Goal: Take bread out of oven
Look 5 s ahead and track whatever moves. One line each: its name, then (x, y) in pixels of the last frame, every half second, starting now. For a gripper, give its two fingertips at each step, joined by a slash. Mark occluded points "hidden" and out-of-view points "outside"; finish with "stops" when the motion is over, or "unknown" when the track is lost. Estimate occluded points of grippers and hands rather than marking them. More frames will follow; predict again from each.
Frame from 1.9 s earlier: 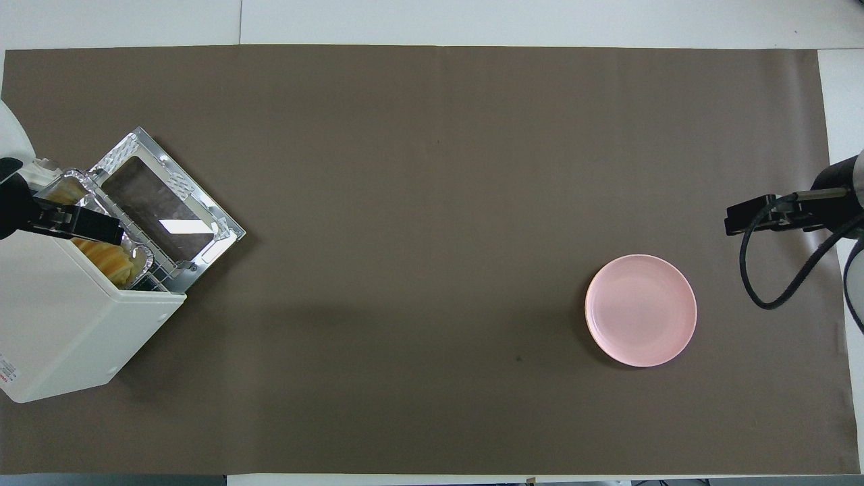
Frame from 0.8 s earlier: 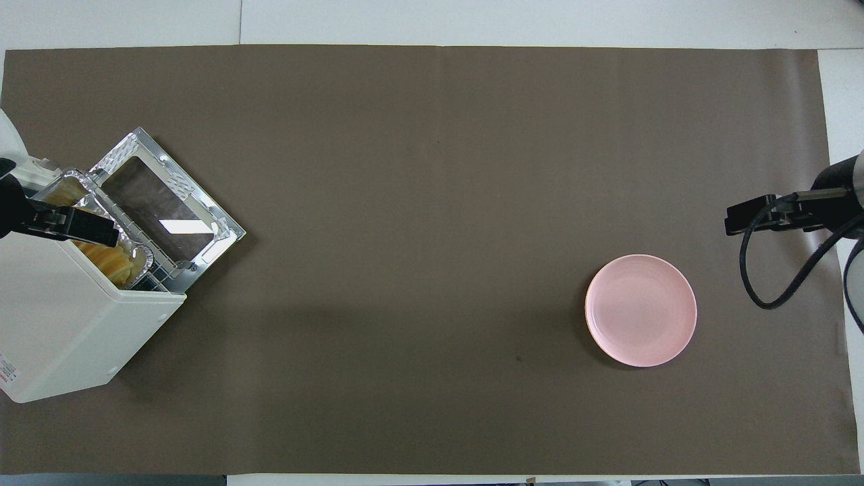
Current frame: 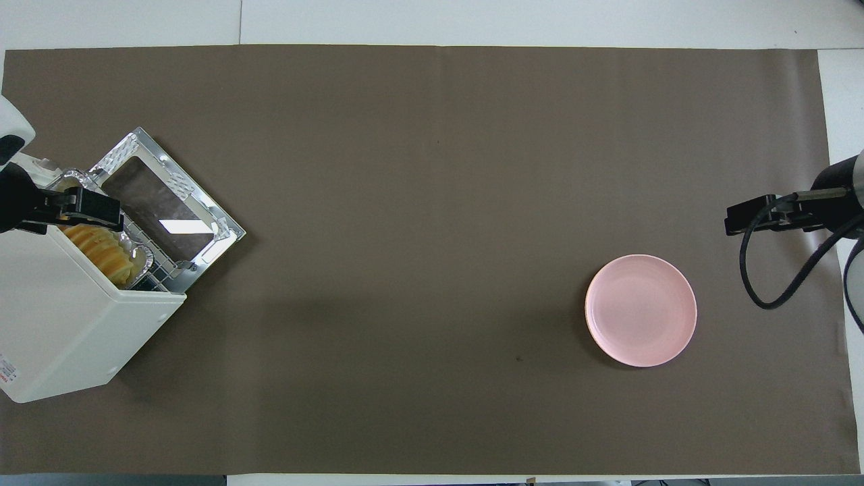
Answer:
aluminium foil tray: (92, 234) (92, 234) (92, 234) (92, 234) (92, 234) (92, 234) (92, 234) (103, 226) (119, 199) (194, 184) (303, 194)
golden ridged bread loaf: (93, 244) (93, 244) (93, 244) (93, 244) (93, 244) (93, 244) (93, 244) (105, 235) (123, 204) (197, 187) (304, 197)
robot's left gripper: (115, 221)/(43, 225) (158, 174)/(94, 192) (152, 163)/(101, 193) (146, 179)/(101, 213) (148, 185)/(103, 220) (149, 193)/(106, 228) (155, 200)/(116, 230) (142, 213)/(131, 222) (141, 192)/(140, 193) (238, 161)/(237, 162) (369, 199)/(368, 199)

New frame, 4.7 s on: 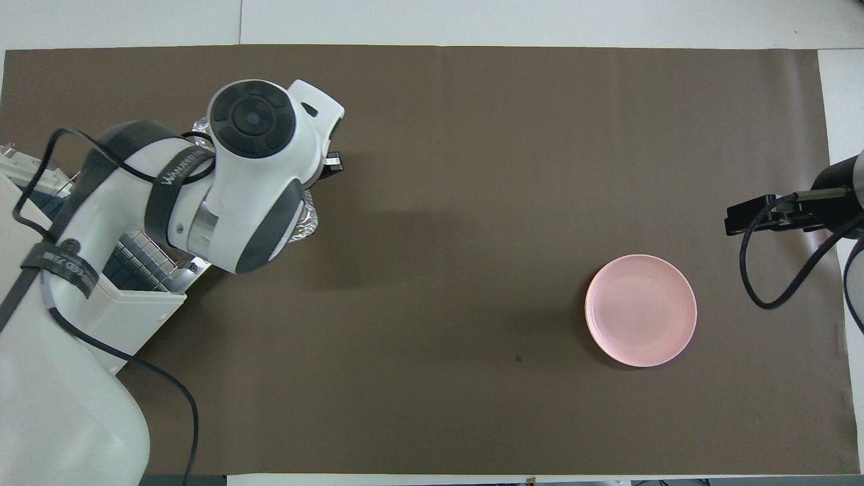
aluminium foil tray: (248, 182) (345, 204) (410, 219) (425, 224) (443, 230) stops
golden ridged bread loaf: (250, 185) (345, 206) (410, 220) (425, 225) (443, 232) stops
robot's left gripper: (304, 176)/(303, 176) (404, 219)/(403, 219) (450, 232)/(449, 232) (459, 236)/(458, 236) (477, 239)/(476, 239) (488, 229)/(453, 228) (478, 192)/(425, 201) (302, 170)/(236, 184) (163, 212)/(88, 221) (117, 251)/(41, 254) (116, 249)/(40, 251)
robot's right gripper: (803, 223)/(731, 226) (803, 223)/(731, 226) (803, 223)/(731, 226) (807, 223)/(735, 226) (817, 224)/(745, 225) (811, 211)/(739, 213) (752, 201)/(684, 208) (624, 206)/(566, 217) (545, 224)/(493, 226) (507, 240)/(460, 239) (507, 252)/(466, 251)

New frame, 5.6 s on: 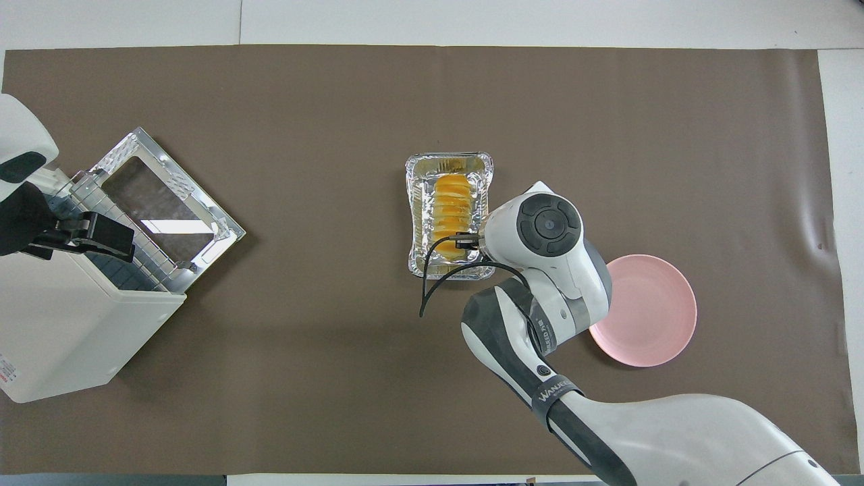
aluminium foil tray: (451, 216) (539, 162) (627, 171) (636, 179) (633, 184) stops
golden ridged bread loaf: (452, 216) (533, 164) (619, 175) (628, 181) (624, 186) (624, 186) (624, 186) (623, 186) (620, 188) (634, 196) (663, 253)
robot's right gripper: (484, 245)/(483, 245) (575, 194)/(574, 194) (657, 202)/(656, 202) (661, 211)/(658, 211) (682, 195)/(643, 197) (671, 181)/(624, 186) (664, 184)/(618, 186) (656, 191)/(612, 192) (628, 194)/(614, 194) (639, 203)/(634, 203) (678, 259)/(673, 259)

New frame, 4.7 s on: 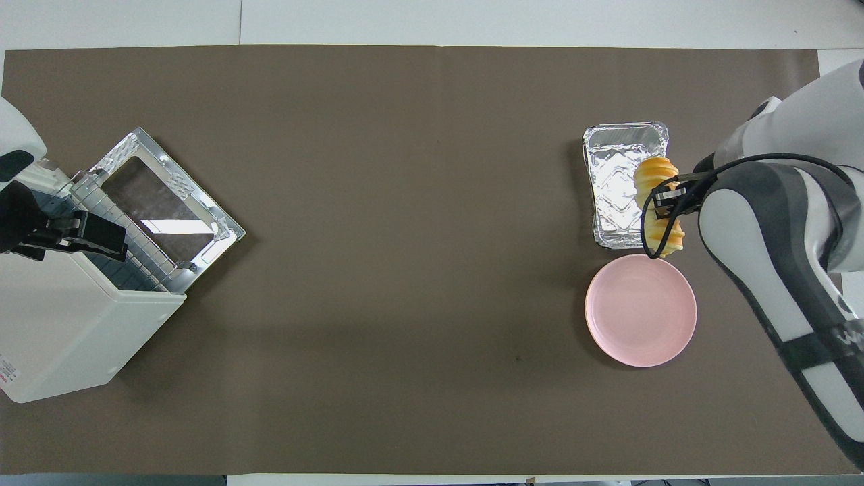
golden ridged bread loaf: (659, 207) (665, 287) (656, 321) (646, 314) (640, 310) stops
robot's right gripper: (665, 214)/(661, 215) (670, 295)/(665, 295) (661, 327)/(656, 328) (649, 319)/(645, 319) (651, 316)/(633, 317) (684, 297)/(631, 301) (736, 258)/(675, 262) (817, 232)/(745, 233) (827, 228)/(754, 229) (835, 225)/(760, 225) (843, 222)/(767, 224)

